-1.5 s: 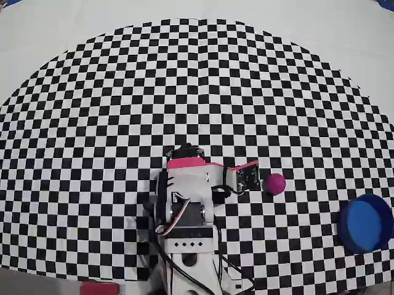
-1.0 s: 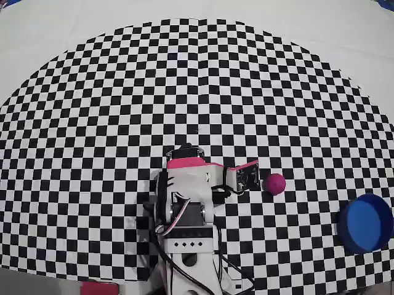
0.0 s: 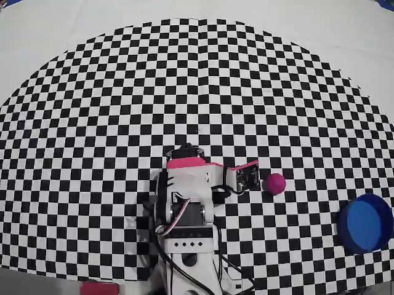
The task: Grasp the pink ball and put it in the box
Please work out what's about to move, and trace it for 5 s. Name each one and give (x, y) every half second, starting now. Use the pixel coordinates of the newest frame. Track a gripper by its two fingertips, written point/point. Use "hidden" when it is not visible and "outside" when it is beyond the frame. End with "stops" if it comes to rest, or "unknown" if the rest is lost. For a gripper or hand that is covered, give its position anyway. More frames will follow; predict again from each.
gripper: (192, 130)/(192, 130) (192, 130)/(192, 130) (192, 130)/(192, 130) (192, 130)/(192, 130) (192, 130)/(192, 130) (193, 108)/(189, 103) (199, 84)/(174, 83) (198, 79)/(174, 80) (217, 81)/(193, 79) (251, 86)/(227, 80) (291, 104)/(269, 93)

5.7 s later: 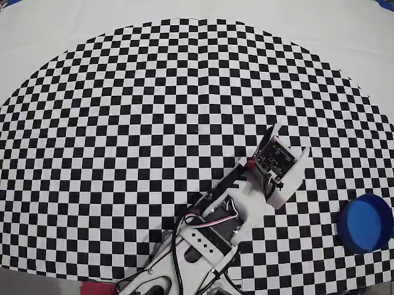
gripper: (320, 126)/(301, 111) (331, 136)/(313, 120) (330, 143)/(312, 127) (333, 154)/(317, 137) (329, 157)/(313, 141) (324, 157)/(309, 141) (321, 161)/(305, 144) (320, 164)/(304, 147) (316, 169)/(301, 152) (312, 173)/(297, 157) (310, 176)/(295, 160)

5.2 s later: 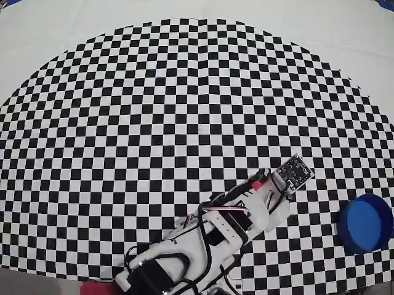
gripper: (308, 176)/(293, 161) (306, 178)/(291, 162) (308, 177)/(293, 161) (306, 179)/(291, 163) (306, 179)/(291, 163) (307, 178)/(292, 162) (313, 171)/(298, 156) stops

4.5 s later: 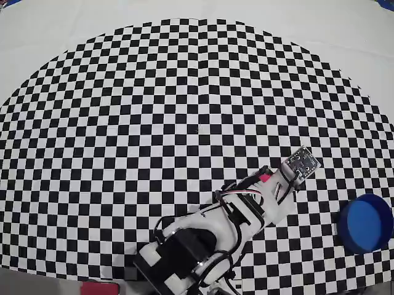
gripper: (311, 172)/(296, 157) (312, 171)/(297, 156) (311, 172)/(296, 157) (311, 172)/(296, 157) (311, 172)/(298, 159) (312, 172)/(304, 164) (316, 167)/(308, 160) (322, 160)/(314, 152) (331, 159)/(322, 150) (342, 164)/(335, 155) (353, 169)/(346, 159)

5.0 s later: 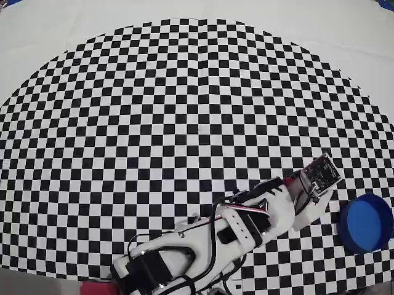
gripper: (353, 169)/(346, 159) (367, 183)/(361, 173) (376, 198)/(371, 187) (378, 206)/(373, 194) (382, 207)/(378, 195) (388, 209)/(384, 197) outside/(393, 202) outside outside outside outside

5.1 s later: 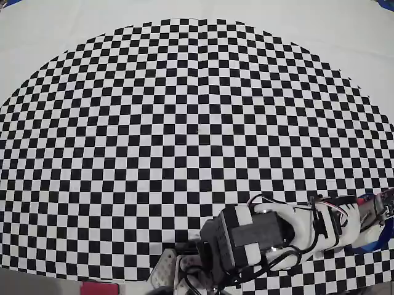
gripper: outside outside outside outside outside outside (392, 97)/(391, 94) (288, 58)/(288, 57) (212, 90)/(212, 90) (195, 122)/(195, 122) (196, 130)/(196, 130)

